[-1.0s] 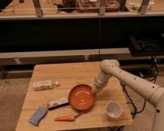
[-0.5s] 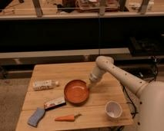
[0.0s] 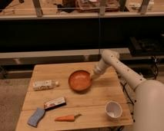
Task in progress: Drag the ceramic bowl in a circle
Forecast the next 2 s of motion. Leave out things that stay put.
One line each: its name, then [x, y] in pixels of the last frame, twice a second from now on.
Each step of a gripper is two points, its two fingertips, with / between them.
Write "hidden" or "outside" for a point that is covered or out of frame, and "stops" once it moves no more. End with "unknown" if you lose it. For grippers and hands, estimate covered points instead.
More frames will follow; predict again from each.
orange ceramic bowl: [80, 81] [90, 79] [95, 86] [93, 92] [85, 94]
robot's right gripper: [92, 79]/[91, 78] [101, 79]/[100, 78] [108, 86]/[107, 86] [108, 94]/[107, 93] [96, 96]/[95, 96]

